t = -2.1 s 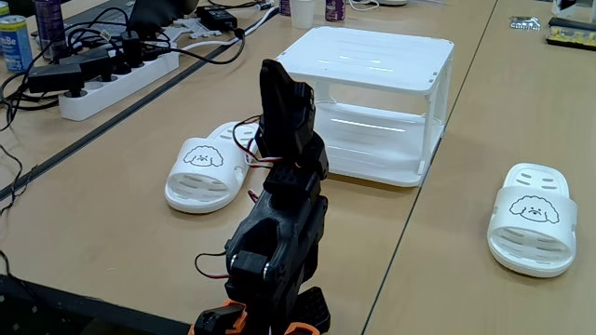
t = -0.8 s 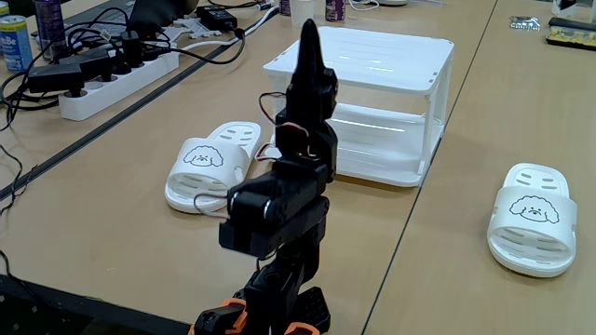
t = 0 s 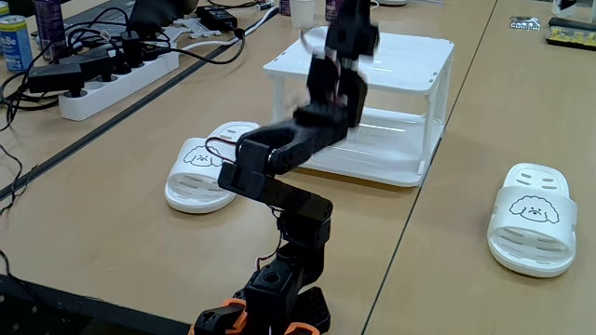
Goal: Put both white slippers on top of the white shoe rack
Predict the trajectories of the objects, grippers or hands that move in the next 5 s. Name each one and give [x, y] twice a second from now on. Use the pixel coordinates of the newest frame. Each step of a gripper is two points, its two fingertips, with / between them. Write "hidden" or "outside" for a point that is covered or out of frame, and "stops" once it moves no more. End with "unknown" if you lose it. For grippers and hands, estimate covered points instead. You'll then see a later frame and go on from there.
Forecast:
white slipper with dog drawing: [213, 167] [213, 167] [213, 167] [213, 167] [213, 167] [213, 167] [213, 167] [213, 166] [211, 161] [212, 154] [210, 159]
gripper: outside outside outside [293, 21]/[293, 23] [220, 153]/[220, 154] [189, 140]/[192, 162] [194, 138]/[194, 160] [216, 162]/[215, 183] [211, 159]/[210, 181] [207, 137]/[206, 159] [207, 152]/[206, 174]

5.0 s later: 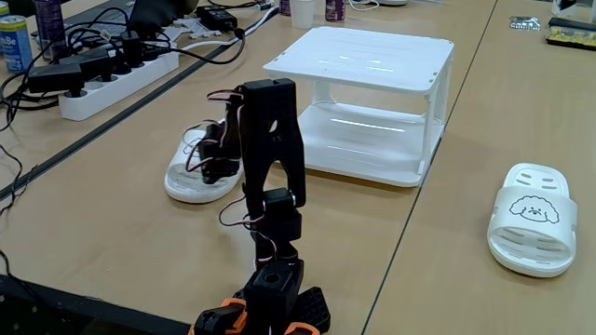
white slipper with dog drawing: [210, 159] [218, 160] [223, 160] [223, 160] [223, 157] [223, 154] [199, 112] [184, 29] [277, 8] [307, 18] [317, 29]
gripper: [207, 152]/[206, 174] [240, 152]/[238, 173] [260, 149]/[256, 169] [224, 144]/[222, 166] [223, 150]/[222, 171] [229, 144]/[228, 158] [184, 107]/[184, 109] [191, 5]/[191, 8] outside outside/[305, 0] [317, 0]/[316, 3]

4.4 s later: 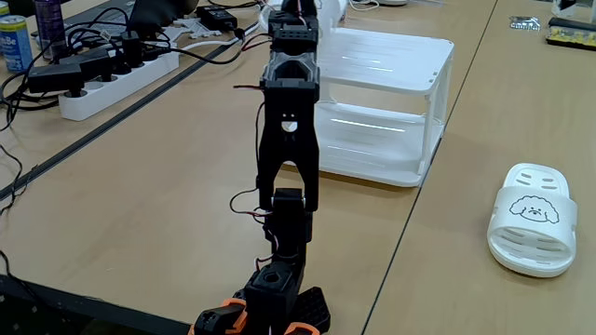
white slipper with dog drawing: [305, 16] [315, 27] [325, 38] [325, 39] stops
gripper: outside [317, 0]/[316, 2] [317, 10]/[313, 26] [317, 11]/[312, 30] [317, 19]/[312, 37] [317, 19]/[312, 37] [317, 21]/[312, 39] [316, 22]/[311, 41] [314, 23]/[309, 43] outside outside/[441, 17]

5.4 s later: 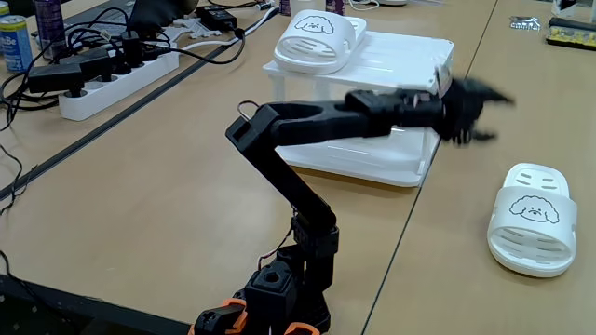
white slipper with dog drawing: [533, 221] [533, 221] [528, 216] [521, 208] [514, 200] [518, 193] [522, 186] [526, 180] [470, 109] [414, 38] [394, 17]
gripper: [516, 98]/[506, 119] [509, 187]/[494, 204] [538, 210]/[522, 226] [551, 216]/[536, 232] [500, 175]/[488, 192] [489, 176]/[477, 193] [498, 174]/[487, 189] [509, 157]/[508, 159] [531, 56]/[530, 58] outside outside

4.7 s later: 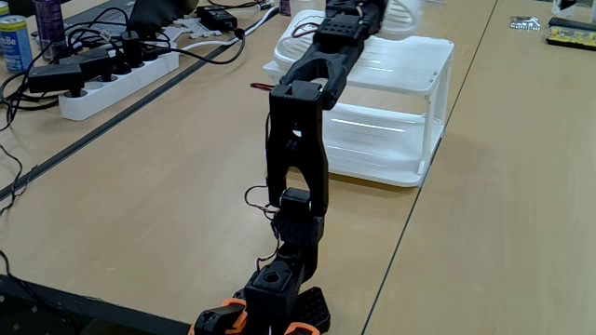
white slipper with dog drawing: [391, 10] [397, 22] [402, 34] [406, 43] [401, 43] [399, 42] [394, 45] [389, 48] stops
gripper: outside outside [402, 5]/[401, 7] [402, 18]/[397, 32] [389, 17]/[384, 31] [388, 22]/[387, 24] [380, 21]/[380, 23] [377, 25]/[376, 29] [382, 22]/[375, 43] [381, 23]/[374, 45] [372, 26]/[370, 30]

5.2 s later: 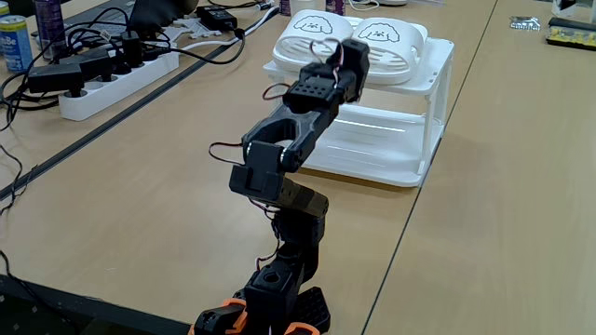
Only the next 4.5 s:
gripper: [368, 50]/[367, 51] [367, 85]/[367, 86] [371, 72]/[371, 73] [369, 53]/[369, 54] [364, 47]/[364, 48] [363, 72]/[362, 73] [346, 97]/[345, 97] [335, 81]/[335, 82] outside [278, 1]/[279, 0]

